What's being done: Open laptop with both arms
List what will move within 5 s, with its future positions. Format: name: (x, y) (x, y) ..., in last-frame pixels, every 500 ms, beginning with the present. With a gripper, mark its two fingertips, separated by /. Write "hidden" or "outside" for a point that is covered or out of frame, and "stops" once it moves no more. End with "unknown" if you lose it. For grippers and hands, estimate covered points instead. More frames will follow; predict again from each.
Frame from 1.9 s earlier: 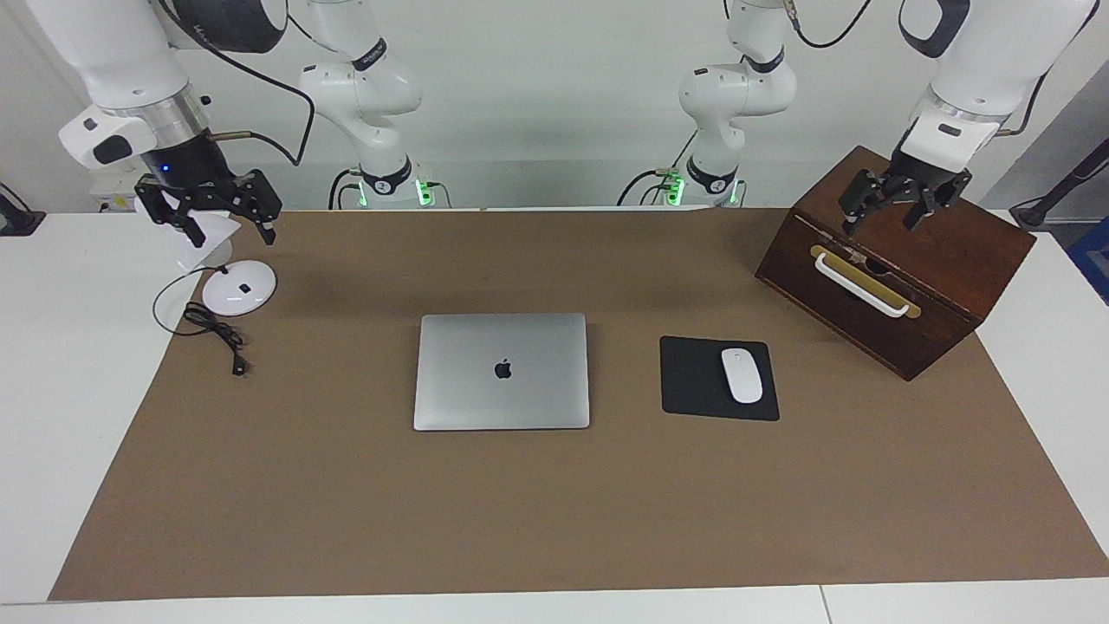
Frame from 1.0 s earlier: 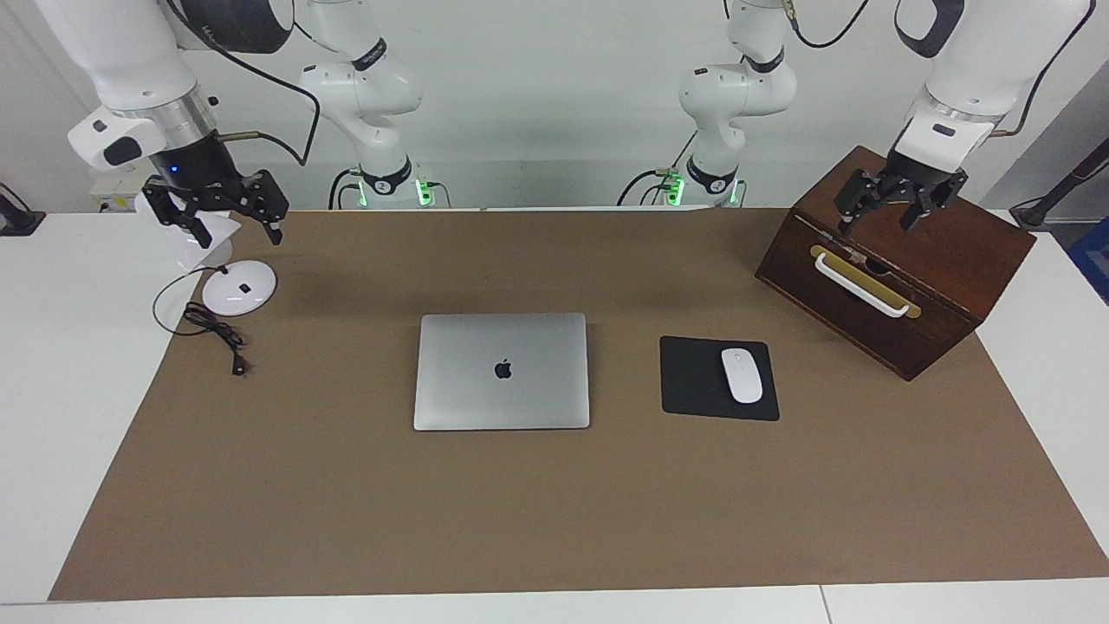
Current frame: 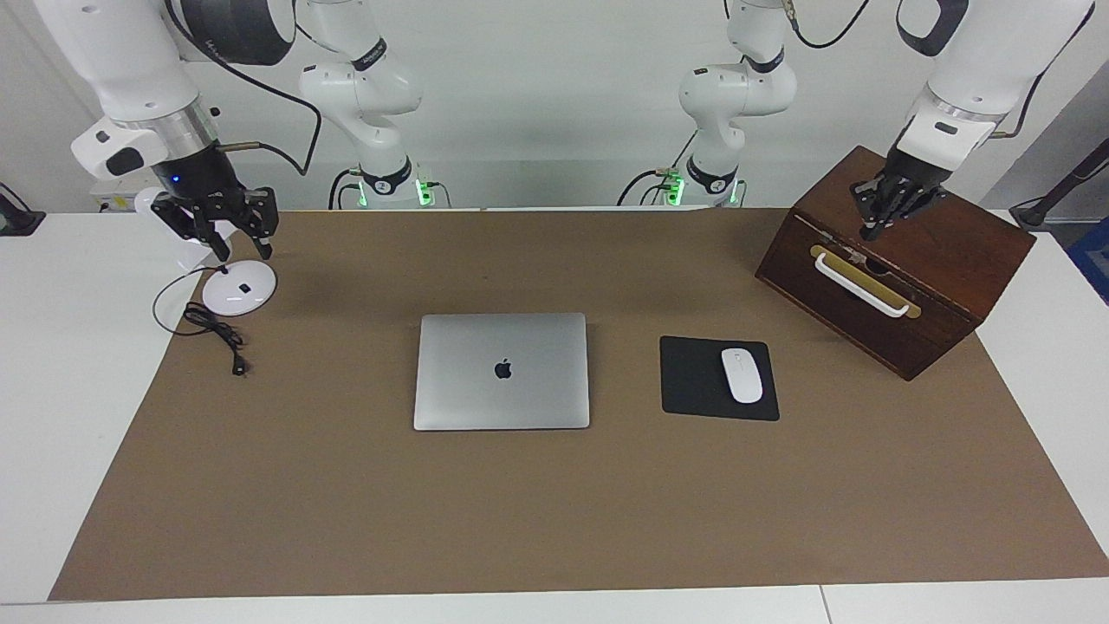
robot's left gripper: (869, 236)/(869, 235) (841, 265)/(841, 265) (776, 282)/(776, 282) (732, 291)/(733, 291) (690, 289)/(690, 289) (653, 286)/(654, 286) (624, 298)/(625, 299) (614, 304)/(614, 304) (602, 306)/(602, 306) (590, 315)/(590, 315) (584, 322)/(585, 323)
robot's right gripper: (227, 257)/(266, 255) (224, 260)/(272, 258) (227, 279)/(288, 276) (273, 291)/(326, 286) (315, 296)/(359, 288) (358, 305)/(394, 296) (388, 296)/(424, 286) (422, 271)/(451, 256) (469, 249)/(492, 234) (474, 252)/(489, 245) (476, 270)/(492, 271)

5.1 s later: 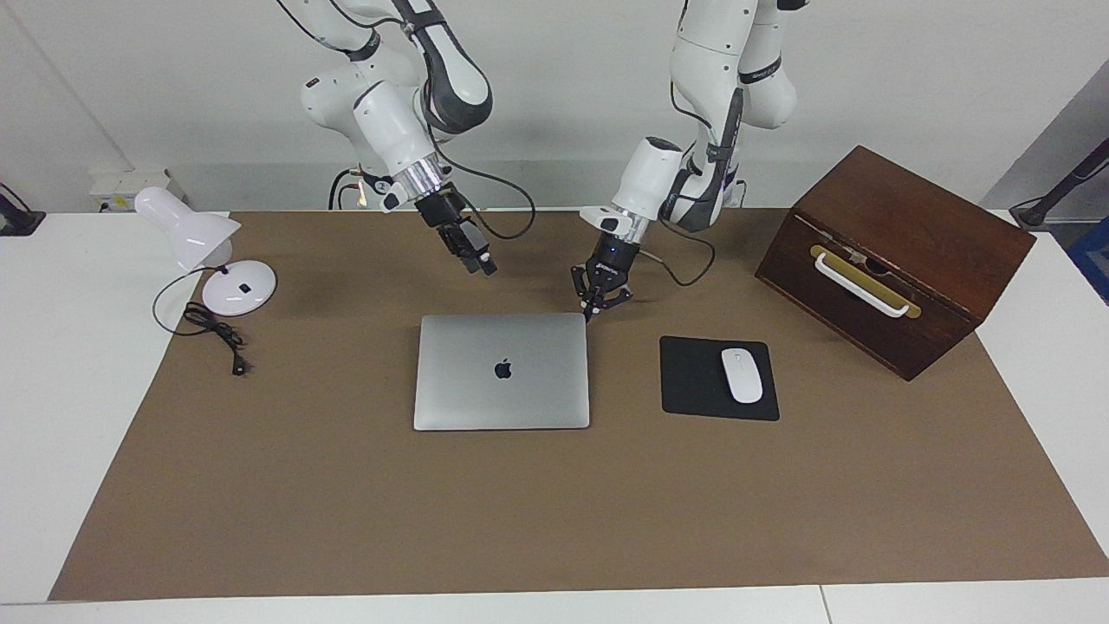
robot's right gripper: (476, 272)/(492, 273) (479, 284)/(496, 289) (480, 295)/(497, 303) (478, 302)/(494, 310) (480, 306)/(496, 315) (481, 310)/(497, 319) (484, 312)/(501, 322) (487, 315)/(503, 324) (492, 321)/(509, 330) (497, 328)/(514, 337) (504, 331)/(521, 339)

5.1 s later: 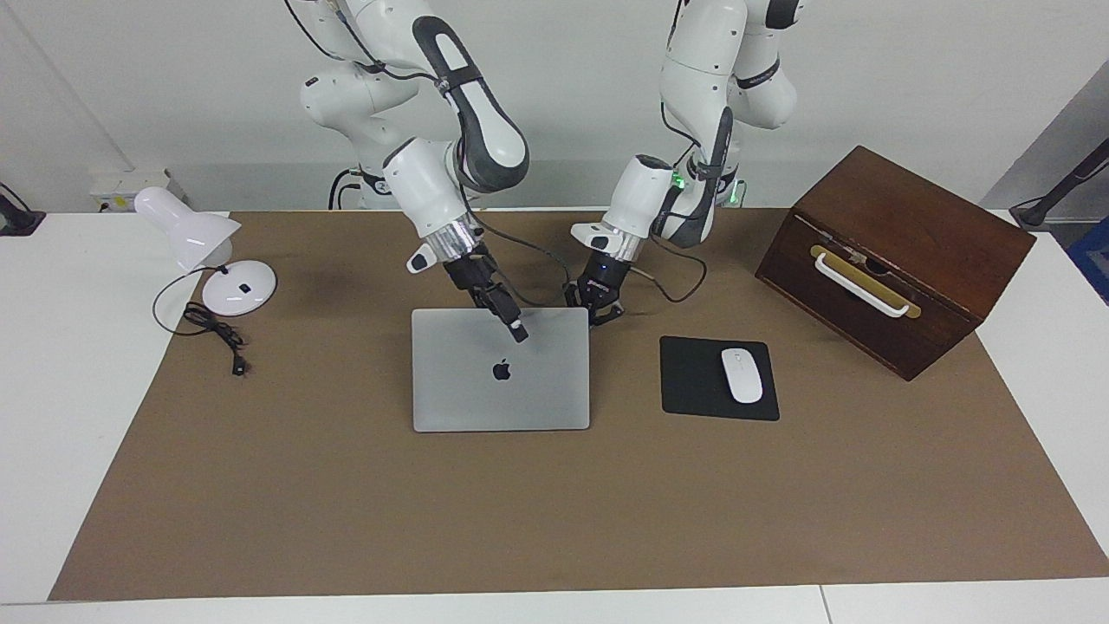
robot's right gripper: (505, 332)/(522, 339) (515, 336)/(531, 342) (517, 350)/(532, 355) (518, 359)/(532, 363) (519, 363)/(532, 364) (510, 369)/(521, 367) (509, 372)/(519, 370) (502, 378)/(518, 372) (442, 356)/(474, 357) (358, 322)/(408, 318) (285, 299)/(354, 296)

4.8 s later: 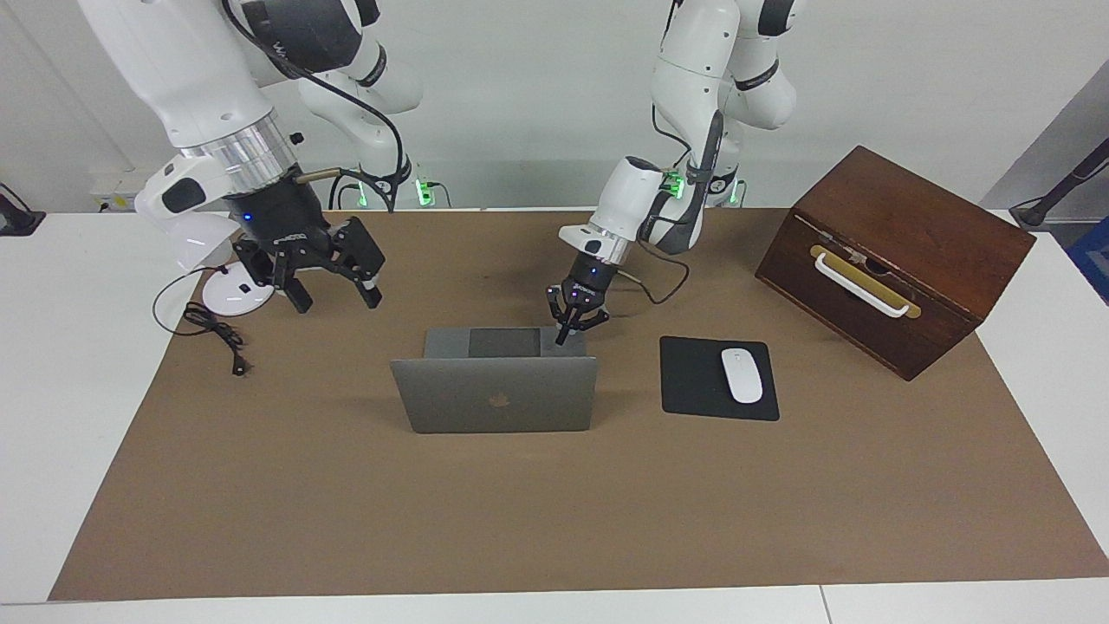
robot's left gripper: (559, 345)/(559, 345) (573, 334)/(574, 334) (599, 324)/(599, 324) (642, 314)/(643, 314) (715, 284)/(715, 284) (777, 239)/(778, 239) (819, 232)/(819, 232) (826, 224)/(867, 228) (842, 215)/(899, 219) (865, 203)/(922, 206) (870, 217)/(925, 219)
robot's right gripper: (308, 307)/(372, 303) (216, 255)/(292, 251) (212, 213)/(281, 211) (221, 205)/(287, 204) (233, 207)/(300, 205) stops

